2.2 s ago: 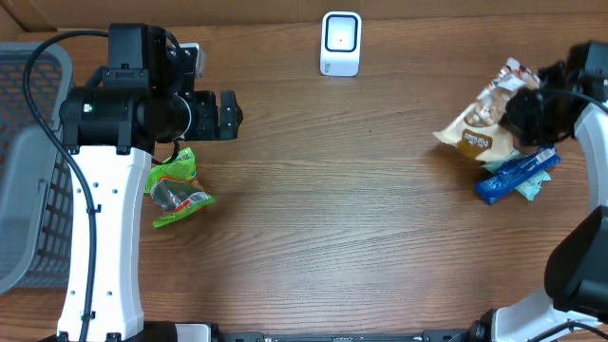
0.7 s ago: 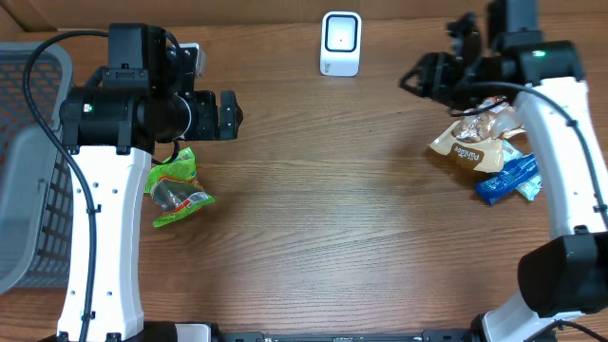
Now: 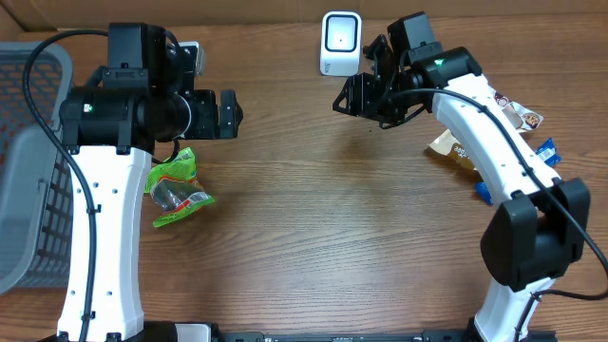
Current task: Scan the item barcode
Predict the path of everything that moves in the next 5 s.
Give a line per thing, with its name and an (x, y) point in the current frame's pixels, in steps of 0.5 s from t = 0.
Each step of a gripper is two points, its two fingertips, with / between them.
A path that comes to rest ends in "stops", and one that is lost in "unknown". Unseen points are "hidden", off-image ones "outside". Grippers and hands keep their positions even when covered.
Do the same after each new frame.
robot's left gripper: (182, 118)/(235, 115) (182, 145)/(235, 140) (175, 133)/(229, 126) (102, 131)/(157, 105) (103, 136)/(159, 108) (118, 135)/(168, 109) (131, 136)/(178, 112) (130, 132)/(177, 108) (130, 132)/(176, 109) (130, 130)/(177, 107) (146, 145)/(189, 121)
robot's right gripper: (335, 109)/(357, 113) (322, 112)/(345, 115) (290, 122)/(312, 123) (195, 180)/(215, 168) (183, 202)/(208, 194) (192, 195)/(218, 189) (185, 179)/(208, 171) (194, 172)/(210, 167) (206, 167)/(220, 164) (231, 169)/(245, 168) (253, 157)/(280, 156)

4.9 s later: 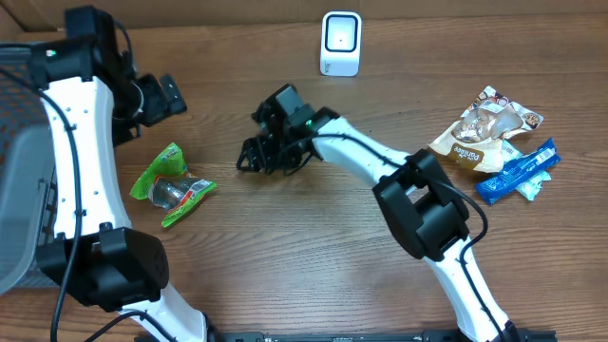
green snack packet: (172, 186) (172, 186) (175, 188) (216, 174) (284, 162) (285, 163) (285, 164) (287, 164) (292, 164) (296, 164) (299, 164)
robot's left gripper: (137, 136)/(182, 111) (165, 171)/(188, 159) (169, 192)/(187, 180) (217, 177)/(218, 177) (288, 167)/(303, 162) (244, 133)/(272, 122) (196, 134)/(230, 120) (186, 136)/(230, 119) stops
robot's right gripper: (240, 167)/(265, 165) (264, 148)/(292, 147) (264, 148)/(292, 147) (286, 133)/(309, 137) (344, 81)/(368, 89) (329, 106)/(355, 112) (299, 141)/(329, 144) (296, 149)/(317, 152) (309, 152)/(309, 152) (315, 149)/(321, 150) (312, 148)/(312, 148)

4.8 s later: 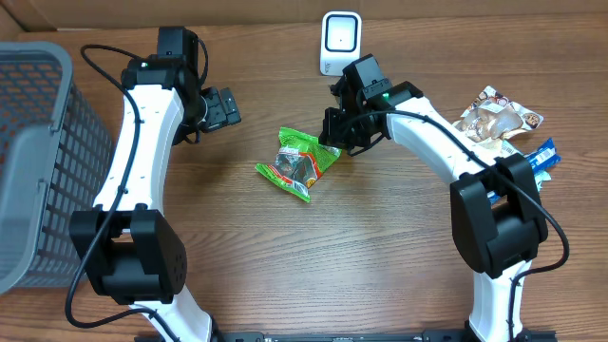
robot's right gripper: (319, 143)/(319, 143) (300, 154)/(300, 154) (298, 163)/(298, 163) (292, 152)/(305, 155) (303, 151)/(303, 151) (300, 164)/(300, 164) (303, 171)/(305, 171) (298, 149)/(307, 151) (294, 173)/(294, 173) (302, 178)/(302, 178) (296, 173)/(320, 177)

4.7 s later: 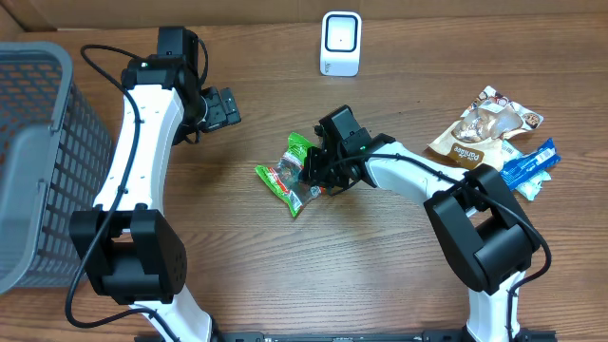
green snack packet: (295, 174) (305, 172) (307, 175) (297, 185) (310, 171) (318, 165) (302, 172) (295, 169) (318, 162) (313, 165) (309, 167)
robot's right gripper: (300, 179)/(303, 179) (302, 141)/(335, 141) (306, 154)/(331, 137) (310, 170)/(316, 168) (331, 165)/(331, 165) (325, 147)/(347, 155) (302, 165)/(321, 170) (313, 170)/(313, 170) (330, 162)/(335, 163) (320, 165)/(338, 172) (324, 171)/(330, 174)

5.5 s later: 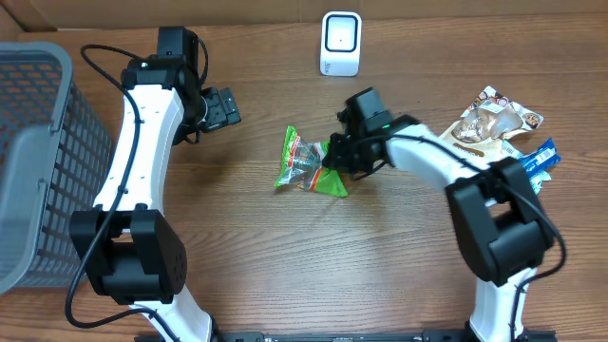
green snack packet: (312, 164) (333, 121) (342, 106) (345, 96) (347, 79) (350, 55) (353, 31) (350, 20) (343, 19) (345, 16) (348, 14)
robot's right gripper: (326, 164)/(326, 164) (348, 122)/(348, 122) (362, 105)/(362, 105) (365, 92)/(365, 92) (366, 78)/(366, 78) (363, 91)/(363, 91) (378, 77)/(378, 77) (362, 17)/(362, 17) (349, 23)/(349, 23) (349, 9)/(349, 9) (358, 9)/(358, 9)

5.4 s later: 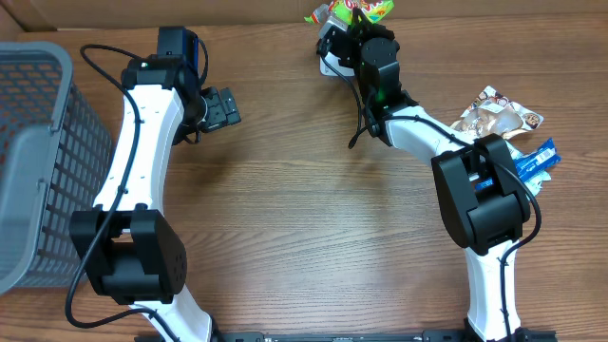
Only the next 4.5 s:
green snack packet: (350, 11) (349, 9) (342, 9) (308, 45) (331, 53) (501, 111) (529, 155) (532, 152) (534, 149) (537, 146)
robot's right gripper: (357, 14)/(357, 14) (356, 12)/(356, 12) (352, 6)/(352, 6) (307, 60)/(307, 60) (367, 38)/(367, 38) (532, 108)/(532, 108) (534, 128)/(560, 156) (535, 84)/(569, 112) (502, 121)/(557, 137) (529, 151)/(595, 166)

